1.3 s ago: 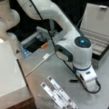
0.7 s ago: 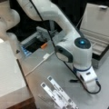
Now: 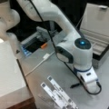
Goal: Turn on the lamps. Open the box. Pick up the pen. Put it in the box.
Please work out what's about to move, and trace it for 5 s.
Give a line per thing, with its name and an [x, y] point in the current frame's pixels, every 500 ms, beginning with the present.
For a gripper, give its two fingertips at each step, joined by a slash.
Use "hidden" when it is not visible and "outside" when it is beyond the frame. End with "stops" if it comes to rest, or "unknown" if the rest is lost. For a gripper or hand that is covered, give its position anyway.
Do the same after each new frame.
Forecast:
black pen: [82, 83] [82, 82] [81, 75] [80, 68] [80, 60] [80, 53] [82, 47] [84, 42] [86, 37] [87, 36] [89, 39]
gripper: [83, 85]/[81, 82] [82, 83]/[81, 82] [82, 75]/[81, 73] [81, 69]/[81, 67] [81, 61]/[81, 60] [81, 56]/[82, 55] [82, 49]/[84, 48] [84, 43]/[85, 42] [85, 38]/[86, 37] [86, 37]/[87, 36] [89, 41]/[89, 40]

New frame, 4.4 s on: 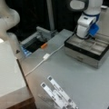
black pen: [87, 35] [88, 39] [89, 40] [89, 42] stops
gripper: [86, 37]/[87, 36] [88, 40]/[89, 39] [89, 42]/[89, 41] [88, 43]/[90, 41] [86, 45]/[92, 39] [85, 44]/[92, 37] [83, 45]/[90, 38] [79, 50]/[87, 42] [71, 58]/[80, 50] [67, 63]/[77, 54] [67, 63]/[77, 54]

